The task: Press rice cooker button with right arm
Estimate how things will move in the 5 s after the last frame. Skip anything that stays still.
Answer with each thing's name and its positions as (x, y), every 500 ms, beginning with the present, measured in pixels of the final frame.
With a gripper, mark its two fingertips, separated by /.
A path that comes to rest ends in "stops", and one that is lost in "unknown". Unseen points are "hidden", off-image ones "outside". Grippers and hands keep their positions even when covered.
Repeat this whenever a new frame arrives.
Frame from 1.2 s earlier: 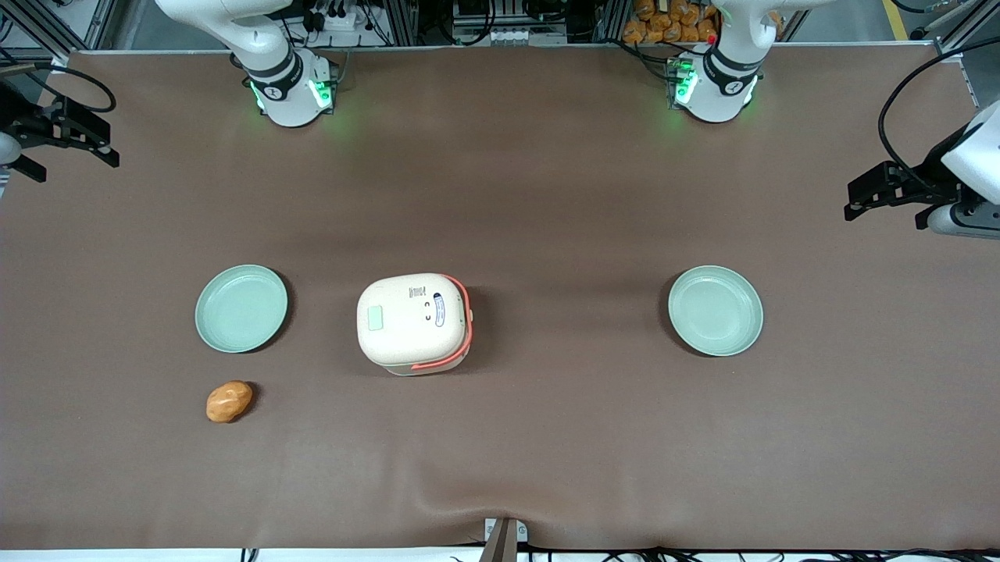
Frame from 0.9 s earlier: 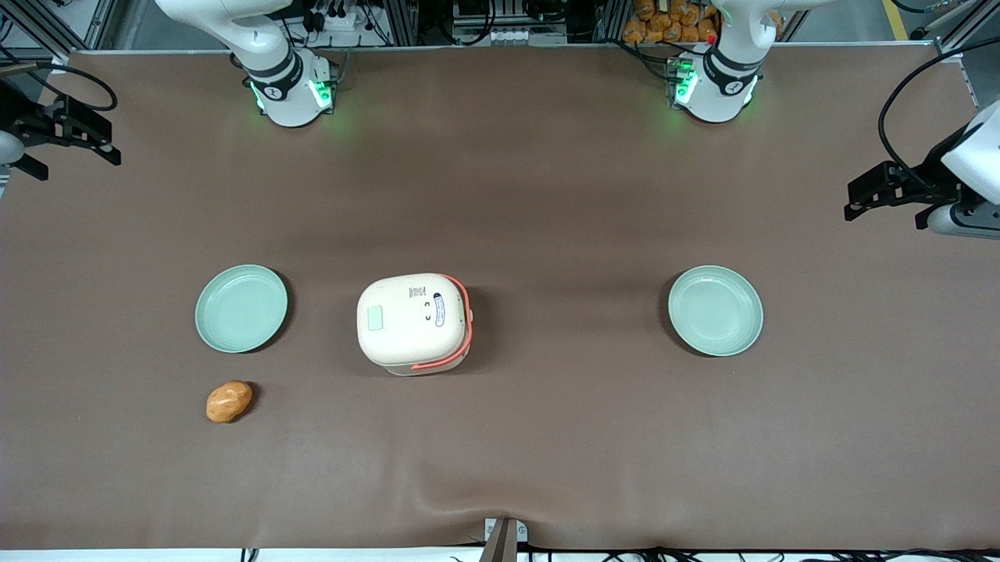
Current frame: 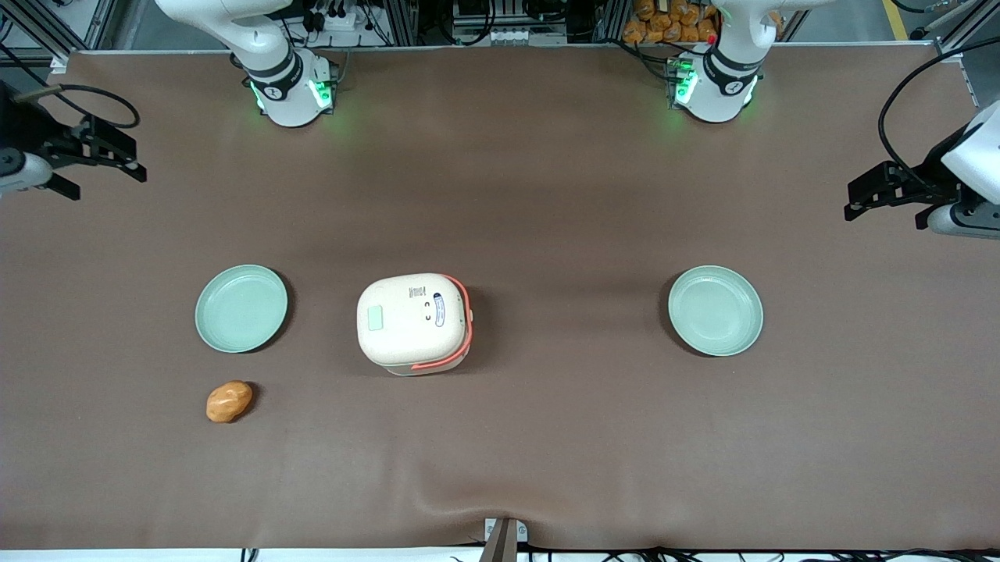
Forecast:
gripper: (85, 196)/(146, 178) (178, 222)/(198, 216) (269, 268)/(269, 268) (321, 296)/(321, 296) (354, 306)/(355, 306) (368, 311)/(369, 311) (369, 317)/(369, 317) (371, 319)/(371, 319) stops

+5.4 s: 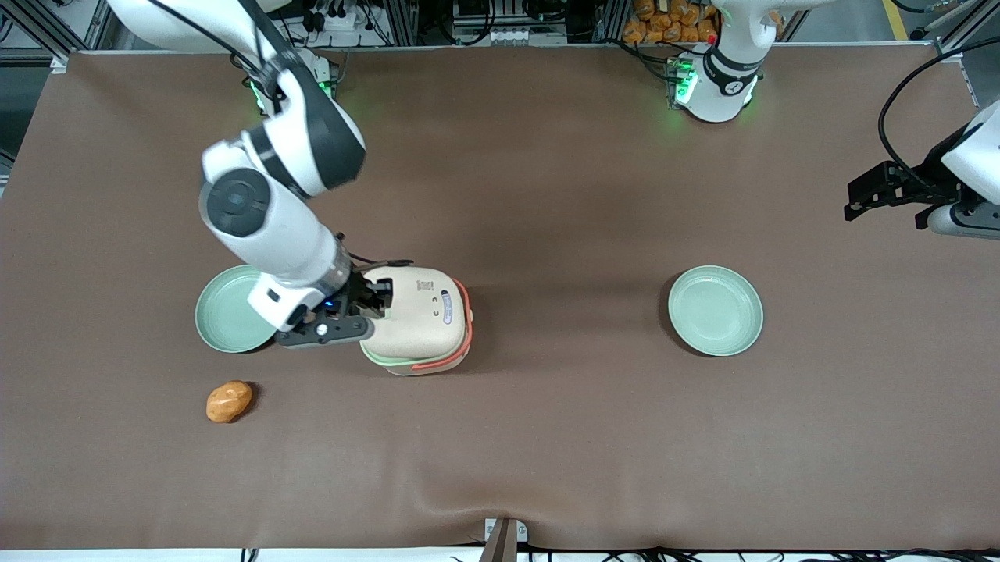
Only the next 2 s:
white rice cooker lid: (412, 312) (443, 296) stops
gripper: (361, 316)/(382, 313) (263, 268)/(323, 263) (104, 212)/(172, 204) (59, 188)/(124, 179) (64, 180)/(128, 171)

